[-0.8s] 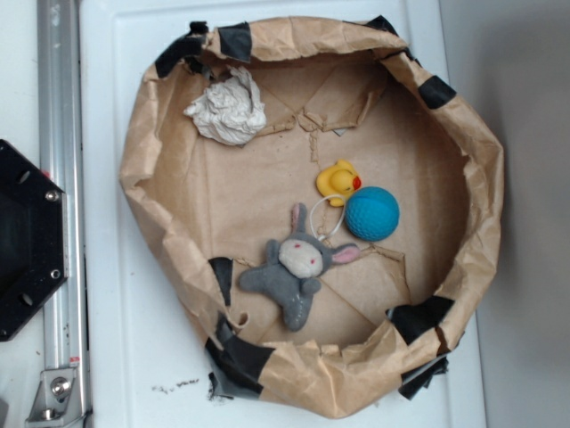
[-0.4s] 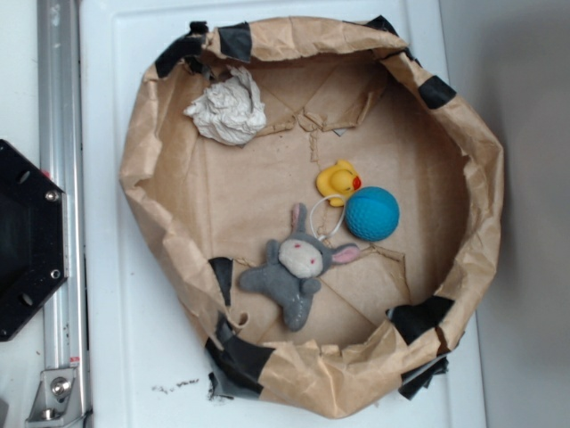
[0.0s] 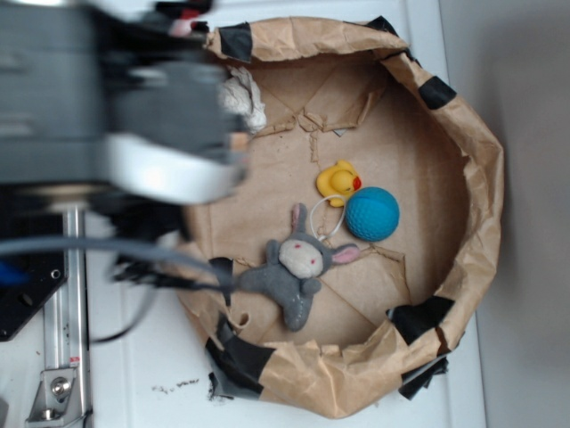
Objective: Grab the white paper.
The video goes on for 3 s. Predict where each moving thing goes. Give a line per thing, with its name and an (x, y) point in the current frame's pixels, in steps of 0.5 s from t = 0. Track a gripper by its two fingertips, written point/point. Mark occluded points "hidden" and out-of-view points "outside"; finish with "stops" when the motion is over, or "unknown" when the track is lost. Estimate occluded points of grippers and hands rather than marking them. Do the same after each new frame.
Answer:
crumpled white paper: (227, 108) hidden hidden hidden hidden hidden (227, 153)
robot's right gripper: (163, 105)/(151, 219) (256, 95)/(231, 184) (257, 111)/(227, 188) (234, 107)/(213, 179) (230, 108)/(229, 150) (227, 119)/(225, 145) (226, 133)/(224, 158)

